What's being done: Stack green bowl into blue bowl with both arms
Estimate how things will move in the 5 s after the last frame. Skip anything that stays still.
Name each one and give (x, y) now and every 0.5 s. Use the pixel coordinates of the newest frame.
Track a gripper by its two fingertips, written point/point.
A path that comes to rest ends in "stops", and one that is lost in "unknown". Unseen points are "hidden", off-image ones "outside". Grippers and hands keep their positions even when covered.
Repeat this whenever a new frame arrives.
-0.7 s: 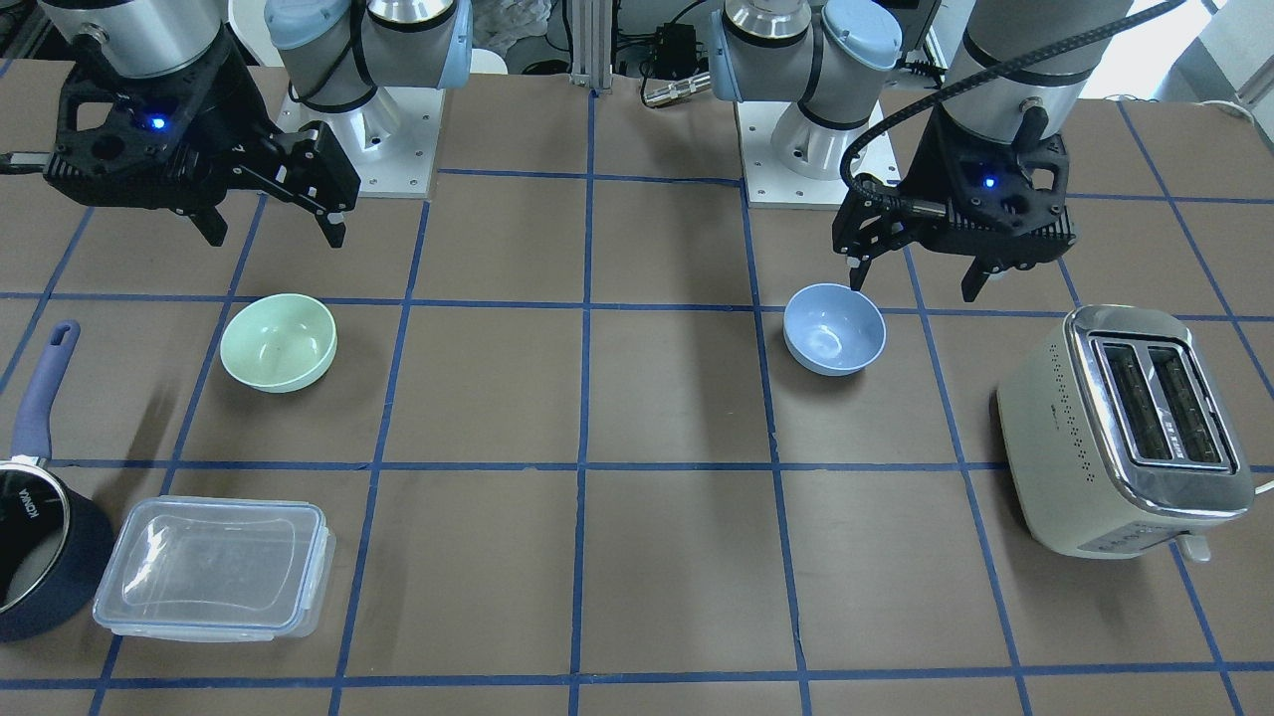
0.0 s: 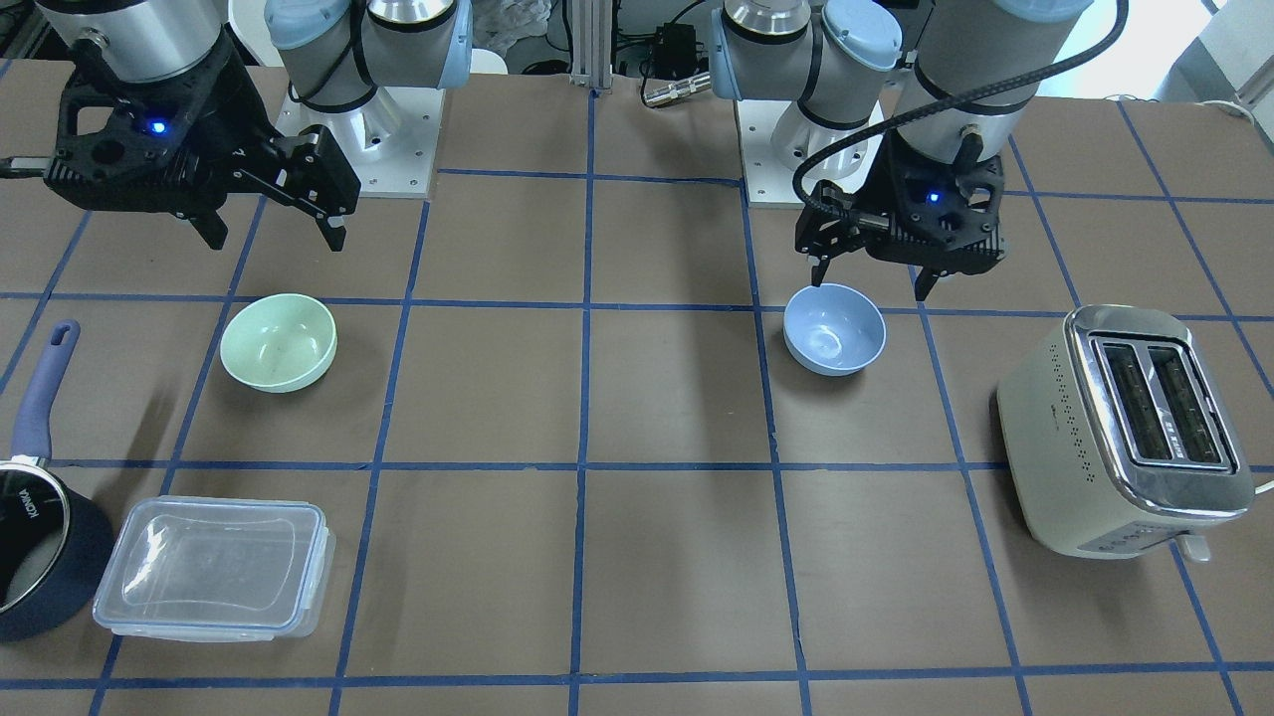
blue bowl: (834, 330) (834, 330) (834, 330) (834, 330) (781, 357) (723, 387) (665, 417) (607, 446) (574, 462) stops
green bowl: (279, 342) (279, 342) (279, 342) (279, 342) (279, 342) (279, 342) (278, 342) (276, 341) (303, 351) (370, 375) (438, 400)
robot's left gripper: (916, 292)/(821, 280) (850, 301)/(772, 289) (808, 325)/(742, 314) (791, 330)/(748, 324) (770, 339)/(766, 339) (717, 363)/(713, 364) (612, 417)/(609, 418) (554, 454)/(543, 457) (592, 430)/(535, 444) (780, 351)/(687, 354) (911, 292)/(813, 285)
robot's right gripper: (336, 243)/(228, 241) (337, 245)/(229, 243) (332, 255)/(226, 254) (314, 264)/(208, 263) (267, 280)/(164, 284) (212, 327)/(125, 334) (243, 329)/(170, 336) (247, 340)/(217, 343) (218, 354)/(215, 354) (245, 381)/(242, 381) (358, 401)/(355, 400)

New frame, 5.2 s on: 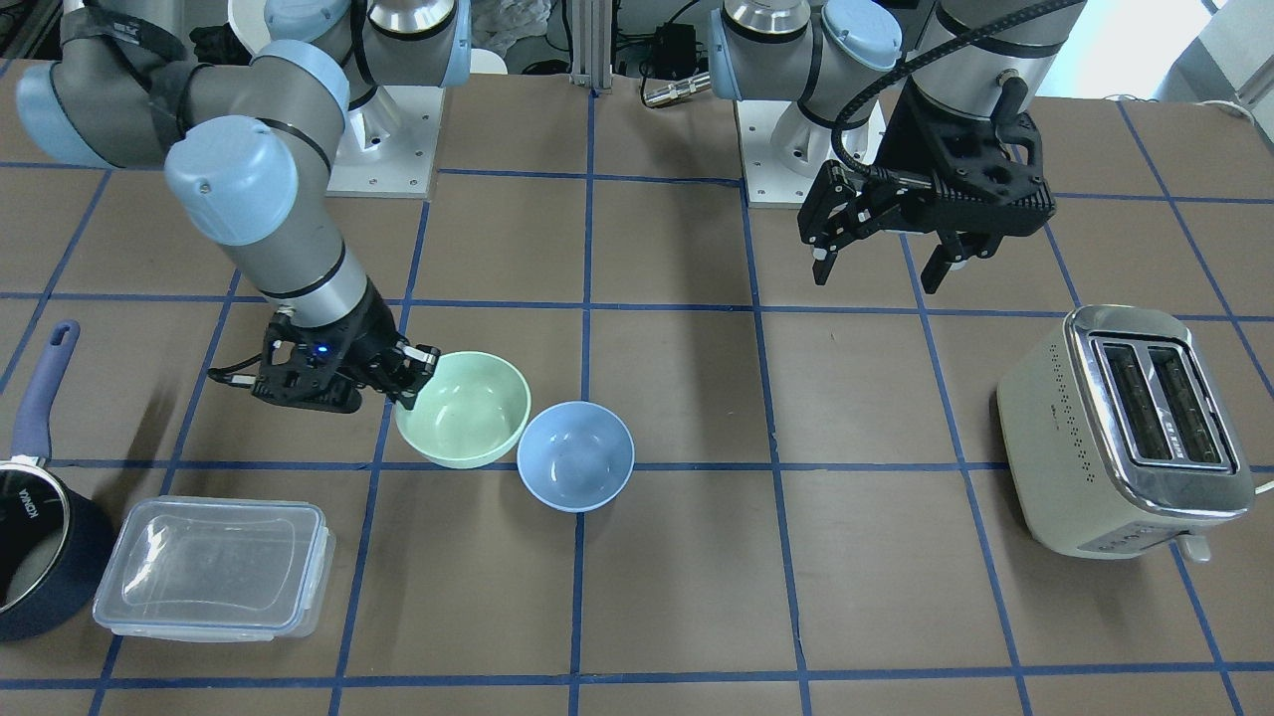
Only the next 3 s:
green bowl: (464, 410) (508, 425) (552, 441) (575, 450) stops
robot's left gripper: (920, 287)/(821, 280) (937, 283)/(837, 278) (949, 277)/(849, 277) stops
robot's right gripper: (409, 400)/(405, 400) (505, 414)/(501, 414) (528, 425)/(524, 425) (533, 430)/(490, 427) (446, 362)/(355, 357) (360, 269)/(254, 270) (353, 250)/(245, 252)

